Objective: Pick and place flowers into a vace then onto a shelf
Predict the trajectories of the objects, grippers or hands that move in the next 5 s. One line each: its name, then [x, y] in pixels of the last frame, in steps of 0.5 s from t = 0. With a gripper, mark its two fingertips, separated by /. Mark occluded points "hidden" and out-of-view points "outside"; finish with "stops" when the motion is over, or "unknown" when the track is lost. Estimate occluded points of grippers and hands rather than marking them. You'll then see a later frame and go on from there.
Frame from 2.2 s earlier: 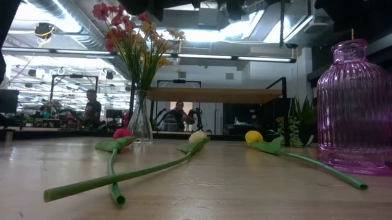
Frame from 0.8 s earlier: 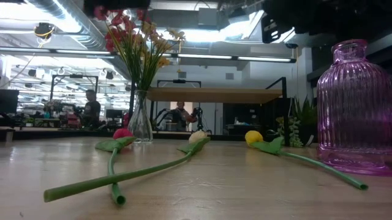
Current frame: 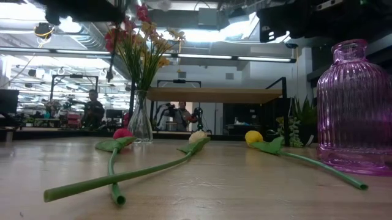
white flower bunch: [123, 6] [123, 7] [135, 1] [135, 2] [139, 6] [143, 17] [145, 24] [146, 29] [146, 30] [144, 27] [144, 28]
robot's left gripper: [122, 17]/[123, 17] [125, 17]/[125, 17] outside outside [143, 8]/[143, 8] [145, 29]/[145, 29] [147, 33]/[147, 33] [149, 45]/[149, 45] [147, 41]/[147, 41] [146, 37]/[146, 37] [143, 39]/[143, 39]

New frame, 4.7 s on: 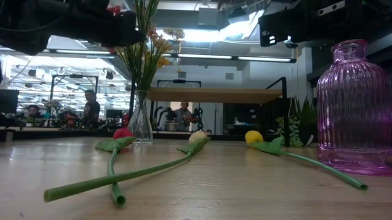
white flower bunch: [143, 26] [145, 29] [146, 33] [146, 39] [147, 45] [147, 48] [147, 48] [145, 50] [144, 56] stops
robot's left gripper: [145, 37]/[145, 37] [144, 40]/[144, 40] [145, 44]/[146, 44] [146, 56]/[146, 56] [145, 67]/[146, 67] [137, 64]/[142, 65] [134, 64]/[141, 65] [137, 66]/[137, 66] [137, 75]/[137, 75] [137, 76]/[139, 76] [128, 66]/[136, 69]

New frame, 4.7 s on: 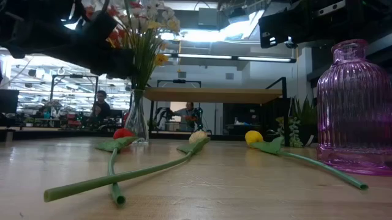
robot's left gripper: [134, 70]/[139, 72] [122, 61]/[130, 64] [127, 29]/[131, 29] [119, 17]/[119, 16] [137, 49]/[136, 49] [147, 86]/[147, 86] [154, 78]/[154, 78] stops
robot's right gripper: [261, 22]/[261, 22] [261, 23]/[261, 23] [261, 23]/[261, 23] [262, 23]/[262, 23] [255, 36]/[255, 36] [255, 54]/[255, 54] [260, 54]/[260, 55] [255, 71]/[255, 71] [254, 100]/[256, 101] [254, 120]/[260, 121] [258, 139]/[264, 137]

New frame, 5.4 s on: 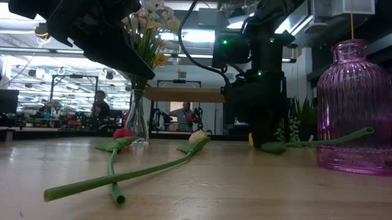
yellow tulip: [297, 143] [293, 143] [273, 144] [258, 137] [258, 118] [257, 99] [257, 146] [251, 146] stops
robot's right gripper: [258, 146]/[264, 145] [256, 146]/[262, 145] [254, 145]/[254, 145] [246, 133]/[246, 133] [243, 101]/[243, 101] [244, 51]/[244, 51] [246, 44]/[246, 44] [246, 58]/[247, 60] [242, 99]/[249, 102] [242, 133]/[250, 133] [239, 154]/[248, 152]

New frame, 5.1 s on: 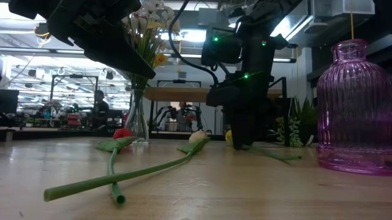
yellow tulip: [255, 147] [255, 146] [269, 146] [257, 97] [262, 56] [274, 43] [301, 31] [328, 14] [367, 5] hidden hidden
purple ribbed glass vase: [356, 111] [364, 111] [391, 117] stops
robot's left gripper: [155, 77]/[154, 77] [155, 77]/[154, 77] [155, 77]/[154, 77] [151, 75]/[151, 75] [149, 64]/[149, 64] [151, 50]/[151, 49] [155, 42]/[155, 42] stops
robot's right gripper: [240, 154]/[248, 153] [248, 154]/[248, 154] [241, 142]/[241, 142] [231, 93]/[231, 93] [243, 46]/[243, 46] [257, 29]/[257, 29] outside outside outside outside outside

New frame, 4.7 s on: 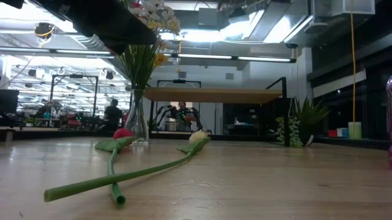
robot's left gripper: [156, 41]/[156, 41] [156, 41]/[156, 41] [156, 41]/[156, 41] [156, 41]/[156, 41] [156, 41]/[156, 40] [156, 41]/[156, 40] [156, 41]/[156, 40] [156, 41]/[156, 40] [157, 38]/[157, 37] [152, 24]/[152, 24] [141, 2]/[141, 1]

